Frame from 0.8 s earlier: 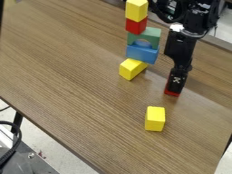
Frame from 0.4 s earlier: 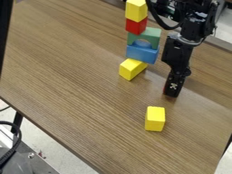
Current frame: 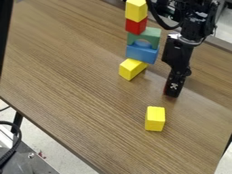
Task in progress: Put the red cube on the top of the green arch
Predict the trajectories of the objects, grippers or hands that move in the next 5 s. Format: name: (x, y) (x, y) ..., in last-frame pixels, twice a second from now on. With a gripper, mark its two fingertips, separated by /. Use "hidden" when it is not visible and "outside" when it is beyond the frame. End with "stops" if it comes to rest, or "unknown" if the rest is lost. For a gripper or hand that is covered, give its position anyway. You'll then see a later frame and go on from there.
red cube: (173, 86) (179, 75) (182, 62) (184, 47) (179, 36) (173, 24) (170, 15) (167, 18) (166, 19) (162, 20) (158, 21)
black robot gripper: (171, 96)/(173, 82) (177, 85)/(179, 71) (181, 71)/(182, 58) (184, 57)/(184, 44) (179, 45)/(179, 33) (173, 34)/(173, 22) (169, 25)/(171, 13) (166, 29)/(168, 17) (165, 29)/(167, 17) (160, 30)/(163, 18) (156, 32)/(159, 20)

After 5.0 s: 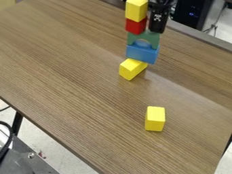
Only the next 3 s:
red cube: (158, 21) (155, 23) (154, 25) (153, 26) stops
black robot gripper: (156, 32)/(159, 20) (153, 33)/(157, 21) (152, 35)/(156, 22) (151, 37)/(155, 23) (149, 40)/(156, 21) (151, 32)/(158, 13) (155, 21)/(161, 3)

